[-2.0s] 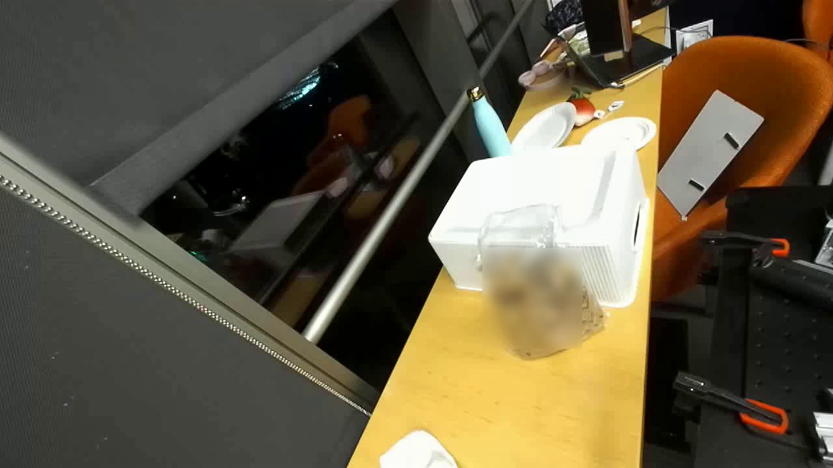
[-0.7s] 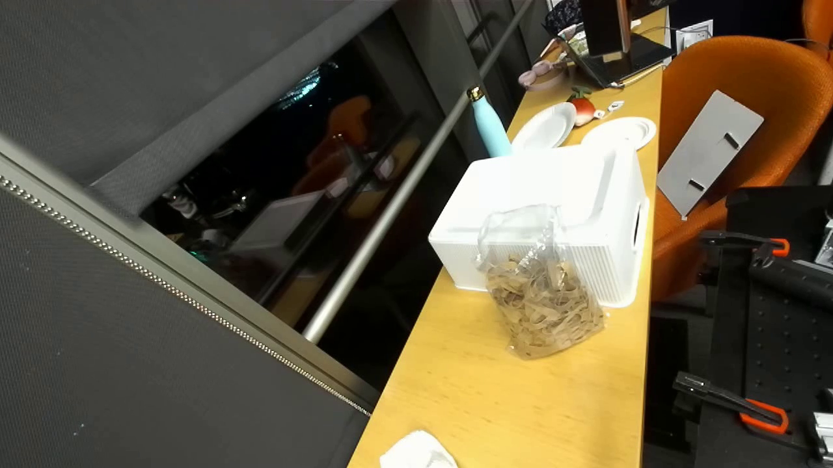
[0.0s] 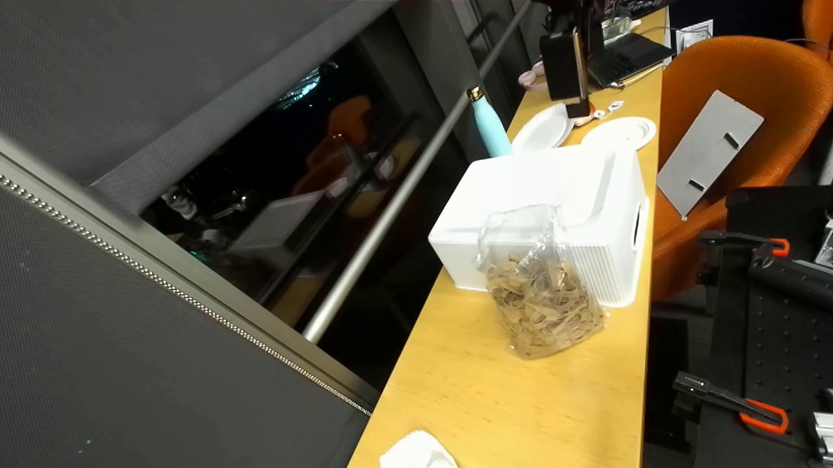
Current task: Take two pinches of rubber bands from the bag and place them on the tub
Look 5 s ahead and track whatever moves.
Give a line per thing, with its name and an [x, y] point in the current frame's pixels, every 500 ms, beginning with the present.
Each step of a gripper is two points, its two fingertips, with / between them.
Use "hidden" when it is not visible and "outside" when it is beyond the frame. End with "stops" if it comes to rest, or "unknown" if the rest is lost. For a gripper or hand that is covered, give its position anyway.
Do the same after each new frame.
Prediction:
gripper: [595, 58]/[581, 112] [560, 108]/[555, 134] [506, 165]/[506, 165] [476, 203]/[476, 203] [484, 246]/[484, 246] [510, 243]/[510, 244] [516, 255]/[516, 256] [525, 271]/[525, 271] [525, 261]/[521, 281] [527, 253]/[519, 289] [537, 258]/[530, 295]

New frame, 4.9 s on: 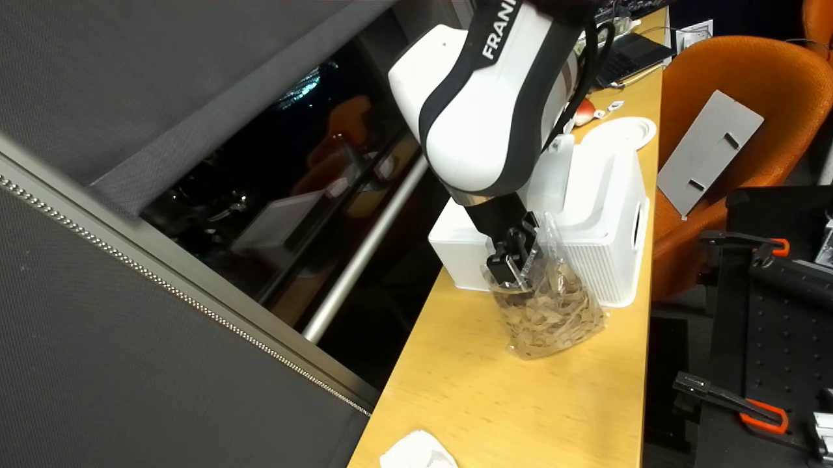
bunch of tan rubber bands: [534, 286] [536, 287] [538, 282] [537, 270] [535, 254] [534, 237] [544, 212] [553, 183] [558, 139] [553, 124] [537, 143]
single tan rubber band: [558, 276] [558, 276] [557, 272] [554, 262] [550, 247] [549, 235] [562, 236] [580, 248] [614, 307] [627, 330] [627, 330]
gripper: [536, 258]/[529, 295] [548, 256]/[539, 295] [544, 262]/[539, 285] [537, 271]/[536, 273] [525, 263]/[525, 265] [544, 224]/[543, 227] [559, 191]/[558, 194] [554, 167]/[553, 170] [559, 119]/[558, 122] [570, 108]/[569, 110] [541, 133]/[540, 135]

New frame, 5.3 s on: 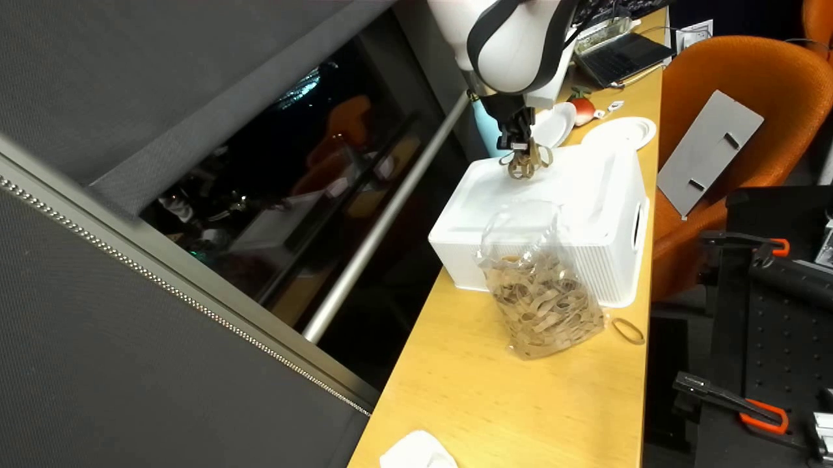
bunch of tan rubber bands: [526, 160] [525, 167] [525, 175] stops
gripper: [529, 150]/[528, 152] [527, 161]/[526, 164] [529, 153]/[521, 173] [530, 141]/[515, 176] [526, 135]/[510, 171] [520, 136]/[503, 174] [493, 149]/[484, 169] [466, 188]/[465, 189] [461, 221]/[460, 222] [484, 234]/[484, 235] [502, 240]/[502, 240]

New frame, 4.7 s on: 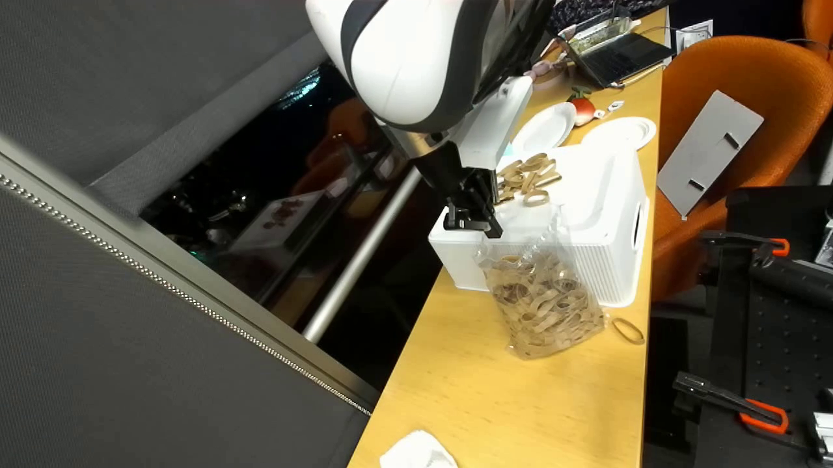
bunch of tan rubber bands: [535, 296] [535, 296] [535, 296] [535, 296] [535, 296] [535, 296] [535, 296] [535, 296] [535, 296] [529, 289] [524, 279]
gripper: [495, 233]/[495, 234] [502, 249]/[502, 249] [507, 273]/[507, 274] [526, 287]/[525, 287] [542, 265]/[542, 265] [535, 261]/[530, 275] [536, 264]/[529, 284] [538, 263]/[524, 299] [535, 275]/[527, 295] [527, 282]/[526, 285] [521, 266]/[520, 268]

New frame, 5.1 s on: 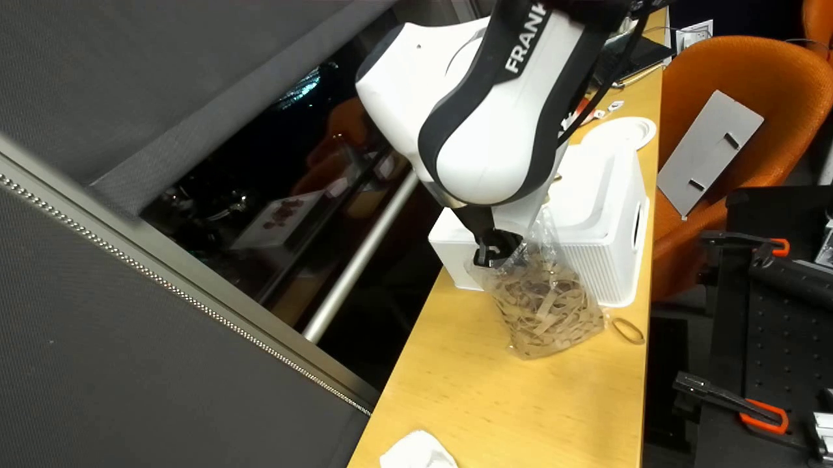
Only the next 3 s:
bunch of tan rubber bands: [522, 272] [532, 230] [552, 165] [569, 127] [556, 130] [539, 160] [543, 175]
single tan rubber band: hidden [526, 243] [543, 195] [565, 202] stops
gripper: [522, 260]/[521, 262] [529, 219]/[528, 221] [550, 154]/[549, 156] [570, 117]/[569, 119] [554, 121]/[553, 123] [537, 153]/[536, 155] [540, 155]/[531, 172]

